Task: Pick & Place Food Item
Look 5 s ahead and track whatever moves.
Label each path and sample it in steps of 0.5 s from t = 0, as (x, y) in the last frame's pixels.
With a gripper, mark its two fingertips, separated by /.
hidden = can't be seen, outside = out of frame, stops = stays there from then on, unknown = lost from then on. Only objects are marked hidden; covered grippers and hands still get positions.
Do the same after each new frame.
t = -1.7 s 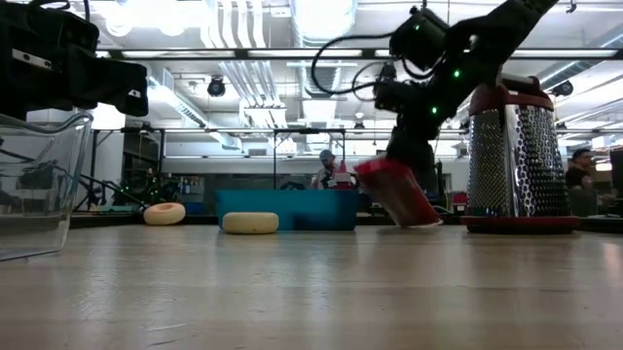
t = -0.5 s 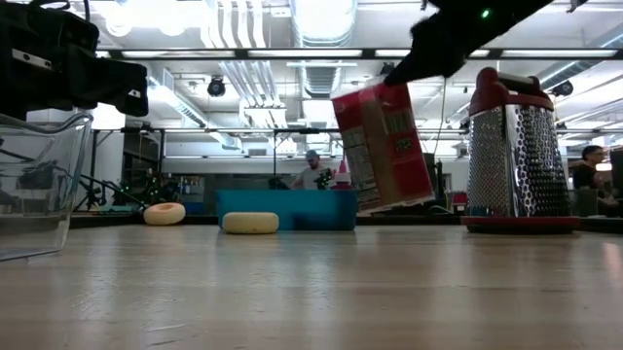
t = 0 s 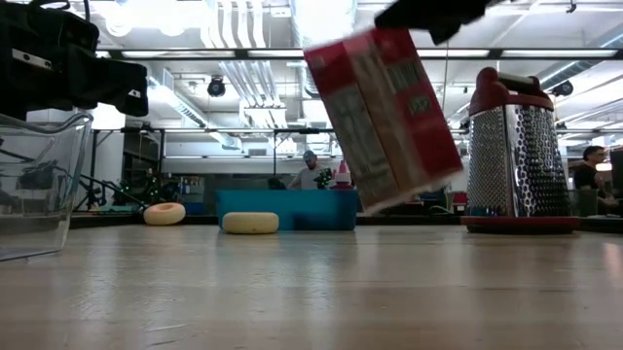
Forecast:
red snack packet: (383, 119) (355, 102) (313, 136) (304, 233) (304, 247) stops
robot's right gripper: (375, 25)/(375, 25) outside outside outside outside (298, 51)/(298, 51) (300, 58)/(304, 58) (325, 68)/(338, 66) (409, 12)/(399, 25) outside (461, 18)/(447, 32)

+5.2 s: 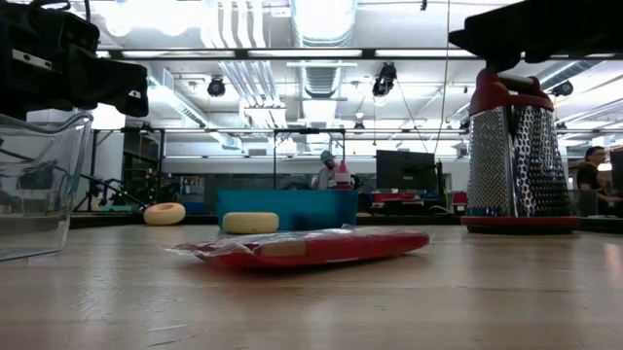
robot's left gripper: (147, 73)/(143, 72) (147, 73)/(143, 72) (144, 56)/(141, 54) (162, 32)/(159, 31) (216, 53)/(213, 52) (278, 93)/(279, 89) (290, 126)/(290, 126) (297, 169)/(297, 168) (292, 178)/(311, 153) (273, 235)/(307, 203) (273, 238)/(307, 207)
robot's right gripper: (463, 26)/(448, 39) (466, 40)/(450, 51) stops

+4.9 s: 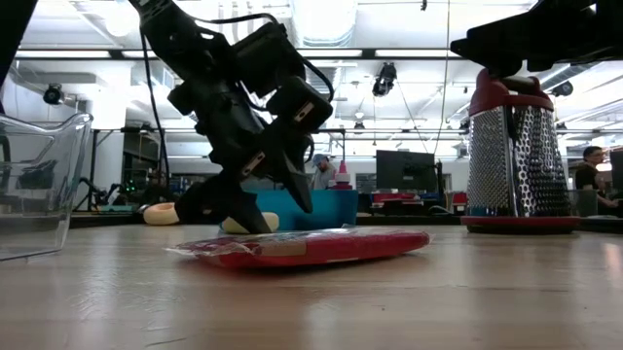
red snack packet: (304, 247) (313, 248) (319, 248) (324, 240) (321, 233) (303, 194) (278, 111) (226, 57) (146, 31) (56, 31) (18, 41)
robot's left gripper: (273, 238)/(307, 207) (298, 258)/(335, 224) (300, 259)/(324, 239) (313, 252)/(314, 251) (318, 246)/(318, 246) (312, 143)/(312, 143) (284, 53)/(284, 53) (226, 24)/(226, 24) (165, 7)/(165, 7) outside outside

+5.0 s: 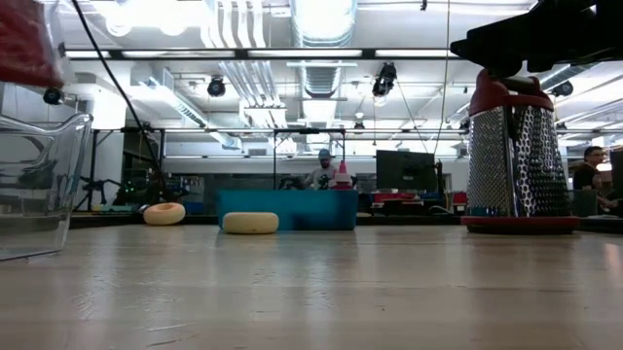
red snack packet: (18, 41) (15, 81) (10, 126) (4, 173) (10, 235) stops
clear plastic bin: (25, 187) (36, 186) (42, 186) stops
robot's left gripper: outside outside outside outside outside (119, 29)/(129, 14) (277, 31)/(286, 23) (213, 119)/(230, 114) (171, 141)/(189, 140) (166, 160)/(184, 160) (163, 179)/(181, 180)

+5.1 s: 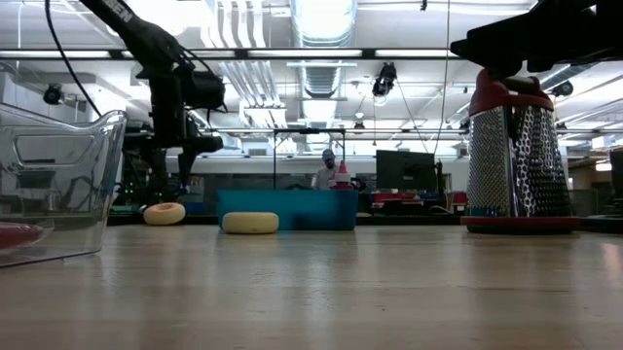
red snack packet: (10, 235) (10, 235) (10, 235) (10, 235) (10, 235) (11, 235) (13, 235) (16, 235) (19, 235) (21, 235) (25, 235)
clear plastic bin: (44, 186) (44, 186) (44, 186) (44, 186) (44, 186) (45, 186) (47, 186) (50, 185) (53, 185) stops
robot's left gripper: (166, 184)/(183, 184) (162, 192)/(180, 193) (172, 176)/(189, 175) (168, 178)/(186, 177) (165, 190)/(184, 189) (158, 199)/(178, 197) (168, 197)/(186, 193) (164, 198)/(181, 194) (170, 203)/(187, 198) (168, 206)/(186, 201) (155, 201)/(173, 199)

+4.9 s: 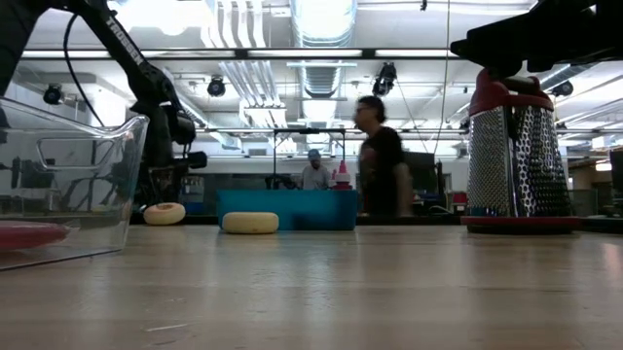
red snack packet: (23, 235) (30, 235) (59, 238) (76, 240) stops
clear plastic bin: (56, 185) (63, 185) (81, 177) (92, 173) stops
tan toy donut: (165, 214) (165, 214) (165, 214) (164, 214) (164, 214) (163, 213) (162, 211) (165, 205) (180, 183) (222, 129) (274, 79)
robot's left gripper: (157, 204)/(176, 201) (165, 200)/(182, 197) (183, 197)/(199, 193) (178, 199)/(194, 197) (171, 209)/(188, 207) (165, 210)/(183, 209) (168, 210)/(178, 209) (172, 210)/(176, 209) (183, 180)/(187, 179) (223, 123)/(226, 121) (286, 59)/(287, 56)

